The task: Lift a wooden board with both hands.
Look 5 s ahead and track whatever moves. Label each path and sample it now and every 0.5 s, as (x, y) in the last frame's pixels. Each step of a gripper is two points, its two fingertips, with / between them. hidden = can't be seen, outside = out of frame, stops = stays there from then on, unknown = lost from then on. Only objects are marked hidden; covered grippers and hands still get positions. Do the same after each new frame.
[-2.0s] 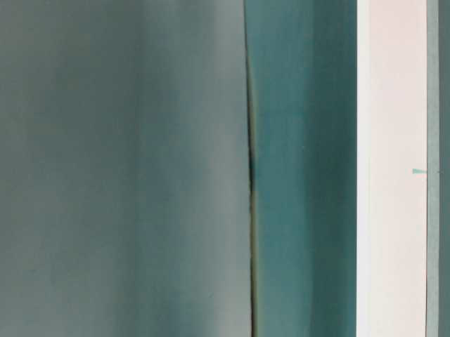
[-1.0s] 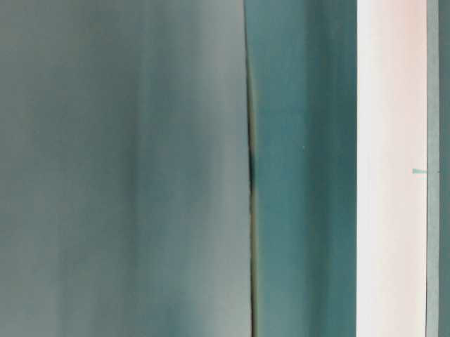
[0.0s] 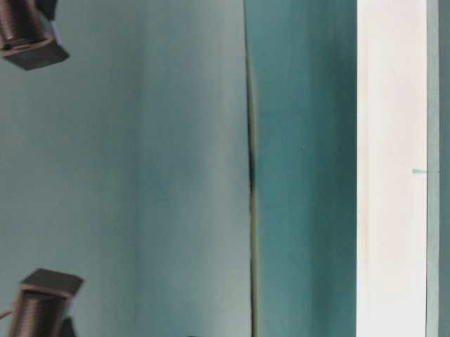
white wooden board: (392, 171) (392, 171) (392, 171) (392, 171) (392, 171) (389, 171) (323, 174) (245, 172) (177, 170) (122, 168) hidden

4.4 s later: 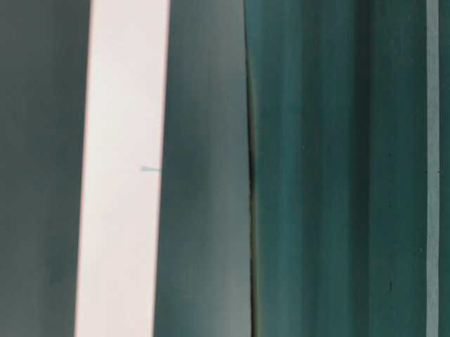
white wooden board: (122, 168) hidden hidden hidden hidden hidden (1, 168) (57, 166) (159, 165) (234, 165) (282, 166)
left gripper: outside outside outside outside outside outside outside outside (193, 336)/(190, 332) (248, 335)/(243, 330) (292, 335)/(288, 329)

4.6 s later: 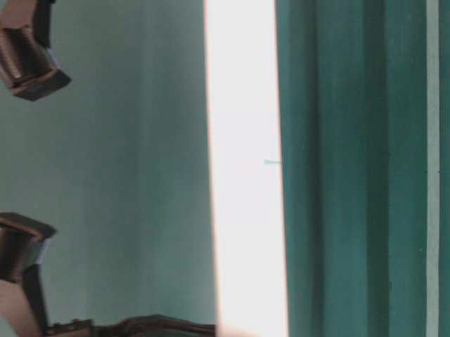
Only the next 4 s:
white wooden board: (245, 165) (290, 166) (334, 168) (378, 169) (381, 169) (385, 169) stops
left gripper: (259, 335)/(255, 329) (299, 335)/(295, 329) (340, 336)/(334, 329) (380, 336)/(374, 329) (385, 336)/(379, 329) (390, 336)/(383, 330) (394, 336)/(387, 330) (384, 336)/(375, 333) (311, 335)/(306, 329)

